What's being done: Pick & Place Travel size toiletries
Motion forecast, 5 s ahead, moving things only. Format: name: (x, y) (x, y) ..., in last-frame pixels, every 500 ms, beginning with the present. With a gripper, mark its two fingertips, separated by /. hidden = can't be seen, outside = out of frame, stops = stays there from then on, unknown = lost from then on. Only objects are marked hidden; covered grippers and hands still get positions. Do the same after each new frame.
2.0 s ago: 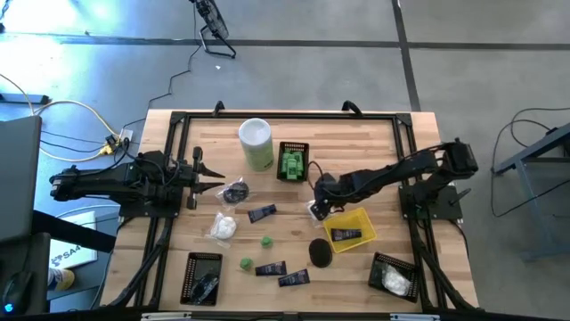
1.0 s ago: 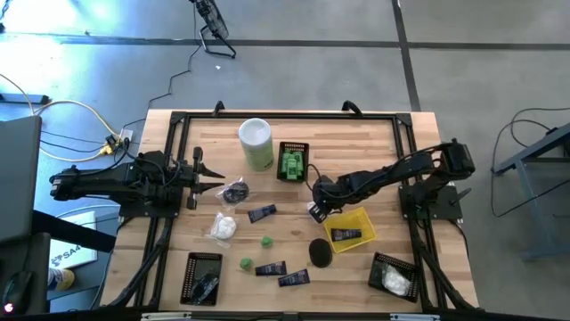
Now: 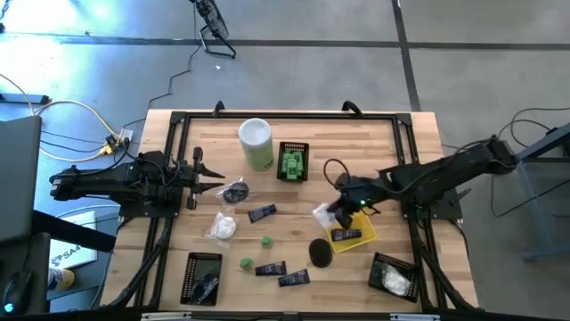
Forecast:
white item in clear plastic wrap: (325, 215) (349, 238) (372, 259) (385, 272) stops
robot's right gripper: (328, 210)/(328, 210) (357, 237)/(357, 236) (376, 251)/(376, 251) (390, 264)/(390, 264) (393, 267)/(397, 264) (398, 266)/(404, 261) (371, 240)/(377, 234) (349, 207)/(354, 200) (330, 193)/(337, 187) (310, 185)/(316, 178) (301, 178)/(305, 170)

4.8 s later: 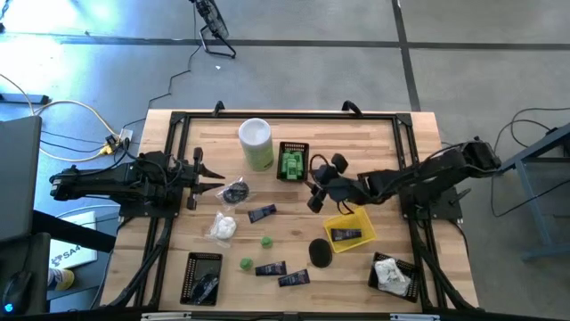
yellow plastic basket: (349, 229) (349, 229) (349, 229) (349, 229) (349, 229) (349, 229) (348, 229) (348, 212) (348, 194) (348, 179) (349, 173)
robot's right gripper: (304, 180)/(308, 172) (299, 180)/(303, 172) (297, 191)/(299, 183) (311, 208)/(312, 206) (341, 226)/(341, 226) (347, 228)/(348, 228) (340, 220)/(340, 220) (340, 201)/(340, 201) (341, 183)/(341, 183) (348, 170)/(348, 170) (358, 167)/(358, 167)

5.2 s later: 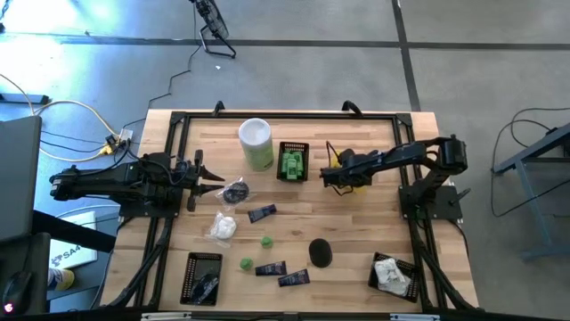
robot's right gripper: (360, 165)/(360, 165) (361, 175)/(361, 175) (354, 184)/(354, 184) (353, 199)/(353, 199) (358, 190)/(358, 190) (363, 181)/(363, 181) (367, 183)/(367, 183) (342, 183)/(342, 183) (339, 176)/(339, 176) (333, 195)/(334, 195) (335, 225)/(335, 225)

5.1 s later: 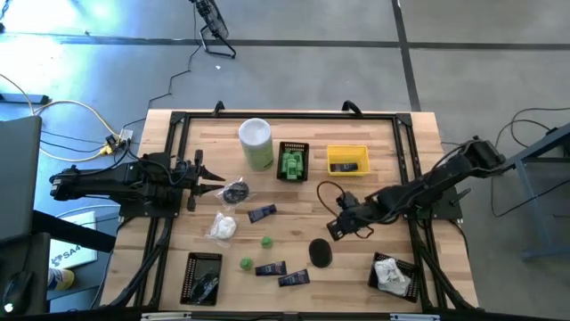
robot's left gripper: (225, 181)/(224, 186) (225, 181)/(224, 186) (225, 181)/(224, 186) (225, 181)/(224, 186) (225, 180)/(224, 186) (225, 180)/(224, 186) (225, 180)/(224, 186) (225, 181)/(224, 186) (237, 187)/(235, 191) (247, 195)/(246, 200) (245, 209)/(243, 214)
robot's right gripper: (336, 226)/(336, 226) (330, 234)/(338, 231) (325, 249)/(333, 245) (322, 251)/(327, 248) (322, 247)/(322, 247) (316, 248)/(316, 248) (315, 248)/(315, 248) (317, 248)/(317, 248) (311, 233)/(311, 233) (305, 228)/(305, 228) (304, 229)/(304, 229)

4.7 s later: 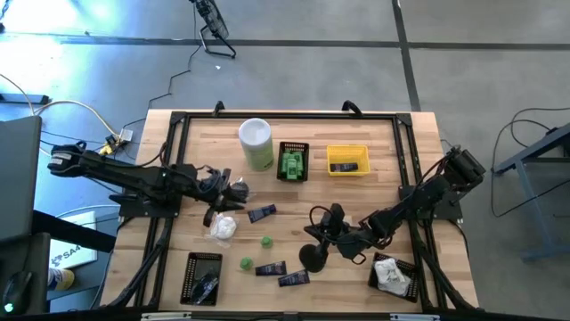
robot's left gripper: (246, 203)/(245, 208) (243, 211)/(241, 217) (256, 219)/(255, 225) (277, 229)/(276, 235) (293, 231)/(292, 236) (300, 236)/(299, 241) (307, 240)/(306, 245) (308, 245)/(307, 250) stops
robot's right gripper: (305, 228)/(305, 228) (303, 227)/(303, 227) (303, 229)/(303, 229) (311, 247)/(311, 247) (326, 263)/(326, 263) (329, 269)/(329, 269) stops

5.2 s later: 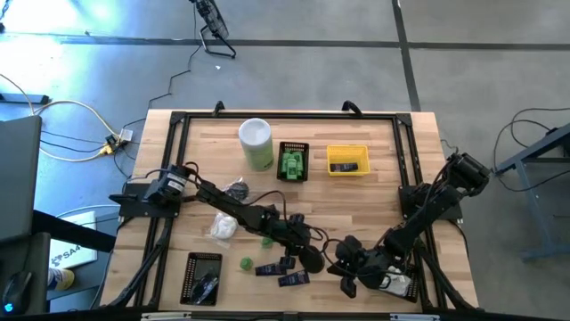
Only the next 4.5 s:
robot's right gripper: (328, 270)/(328, 270) (323, 262)/(325, 259) (330, 259)/(336, 255) (327, 279)/(330, 275) (338, 278)/(340, 275) (354, 265)/(358, 262) (338, 242)/(342, 239) (328, 256)/(336, 251) (320, 267)/(325, 263) (319, 263)/(321, 262)

